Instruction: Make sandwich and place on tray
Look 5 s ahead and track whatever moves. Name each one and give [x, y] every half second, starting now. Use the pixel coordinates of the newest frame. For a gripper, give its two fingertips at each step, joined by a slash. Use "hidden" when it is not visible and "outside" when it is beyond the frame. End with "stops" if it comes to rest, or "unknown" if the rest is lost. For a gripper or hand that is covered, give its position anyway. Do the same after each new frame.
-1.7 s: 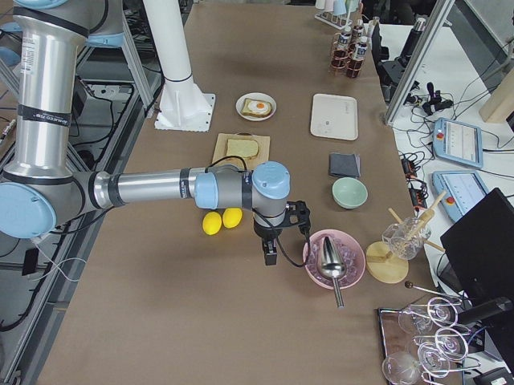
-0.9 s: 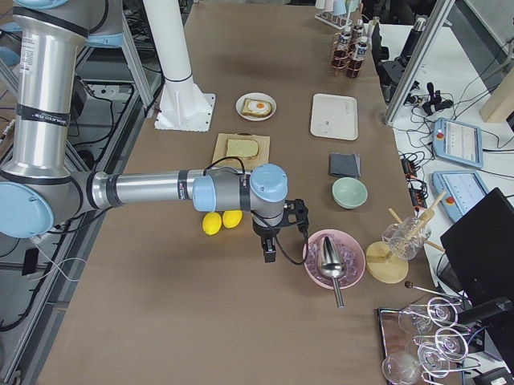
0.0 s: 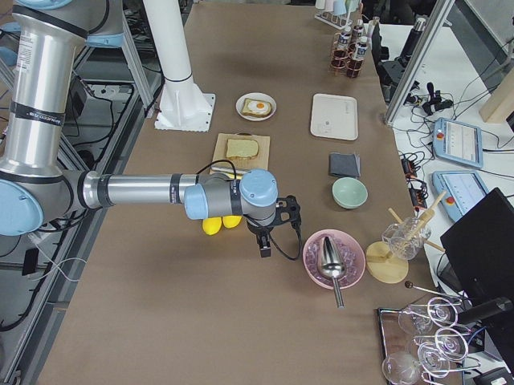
plain bread slice: [243, 148] [243, 148] [243, 148] [243, 148] [243, 148] [243, 148] [243, 148] [243, 148] [243, 148] [245, 142] [250, 131]
robot's right gripper: [259, 224]/[264, 250] [263, 202]/[267, 227] [264, 173]/[264, 195] [256, 152]/[256, 172] [251, 141]/[250, 159] [246, 141]/[245, 156] [243, 145]/[242, 159] [243, 148]/[242, 160] [242, 153]/[242, 158] [242, 152]/[242, 153] [250, 135]/[250, 136]

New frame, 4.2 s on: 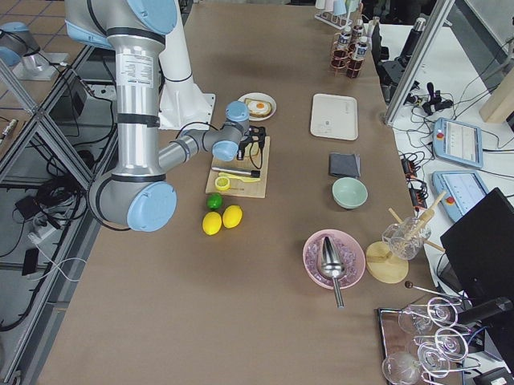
plain bread slice: [243, 148] [247, 137] [252, 125] [258, 109] [258, 106] [257, 104] stops
robot's left gripper: outside outside outside outside outside outside outside outside outside [286, 2]/[286, 8] [283, 29]/[285, 35]
robot's right gripper: [242, 154]/[242, 157] [245, 147]/[245, 147] [254, 126]/[254, 127] [258, 111]/[258, 112] [256, 102]/[256, 103] [256, 102]/[256, 102] [256, 103]/[256, 103] [257, 104]/[257, 104] [258, 101]/[257, 107] [263, 94]/[259, 111] [277, 108]/[274, 126]

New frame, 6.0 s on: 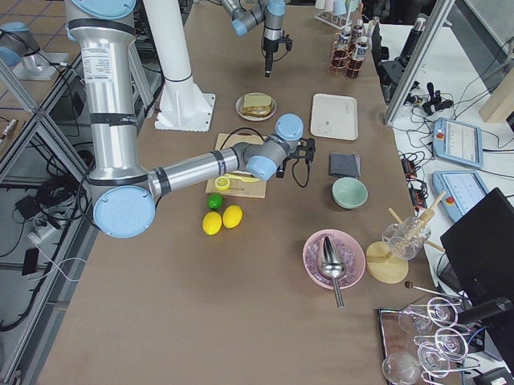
plain bread slice: [257, 102] [257, 102] [257, 102] [257, 102] [257, 102] [257, 102] [257, 102] [258, 102] [258, 102] [265, 101] [289, 95]
round white plate: [256, 107] [256, 107] [256, 107] [256, 107] [256, 107] [256, 107] [256, 107] [257, 107] [258, 107] [265, 106] [289, 100]
bread slice with fried egg: [257, 107] [257, 107] [257, 107] [257, 107] [257, 107] [257, 107] [257, 107] [258, 108] [258, 108] [265, 107] [289, 101]
robot's left gripper: [267, 70]/[267, 76] [262, 79]/[262, 85] [260, 81]/[260, 87] [257, 86]/[256, 92] [257, 90]/[256, 95] [256, 91]/[255, 96] [256, 92]/[255, 96] [254, 94]/[254, 96] [254, 95]/[254, 95] [263, 92]/[263, 92] [283, 86]/[283, 86]
robot's right gripper: [282, 152]/[279, 173] [273, 178]/[274, 200] [275, 195]/[277, 217] [277, 200]/[281, 222] [278, 198]/[282, 220] [279, 195]/[283, 217] [279, 194]/[283, 216] [279, 194]/[282, 216] stops

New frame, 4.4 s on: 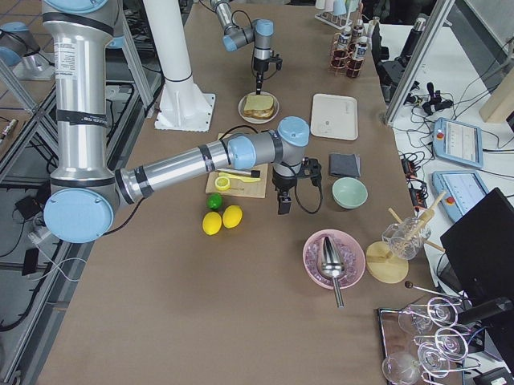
plain bread slice: [259, 103] [283, 97] [303, 95] [320, 98] [336, 101] [339, 103] [337, 107] stops
round white plate: [259, 107] [282, 102] [302, 100] [319, 102] [335, 105] [338, 108] [338, 111] stops
bread slice with fried egg: [259, 108] [283, 102] [303, 101] [320, 103] [336, 106] [339, 109] [338, 112] stops
robot's left gripper: [259, 93]/[259, 93] [276, 87]/[276, 88] [305, 86]/[305, 87] [325, 88]/[325, 88] [331, 91]/[331, 91] [330, 94]/[330, 95] [331, 95]/[331, 96] [324, 84]/[328, 89] [309, 56]/[310, 63] [299, 22]/[297, 31] outside/[286, 5]
robot's right gripper: [278, 191]/[281, 213] [277, 191]/[280, 212] [277, 190]/[281, 212] [277, 187]/[281, 209] [276, 184]/[280, 206] [276, 183]/[280, 205] [274, 179]/[278, 201] [275, 179]/[278, 200] [275, 179]/[278, 200] [281, 182]/[284, 204] [282, 188]/[285, 210]

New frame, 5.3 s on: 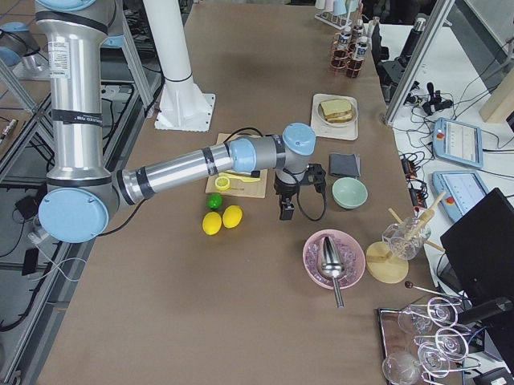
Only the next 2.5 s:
robot's right gripper: [279, 195]/[282, 218] [270, 210]/[275, 235] [264, 220]/[268, 246] stops

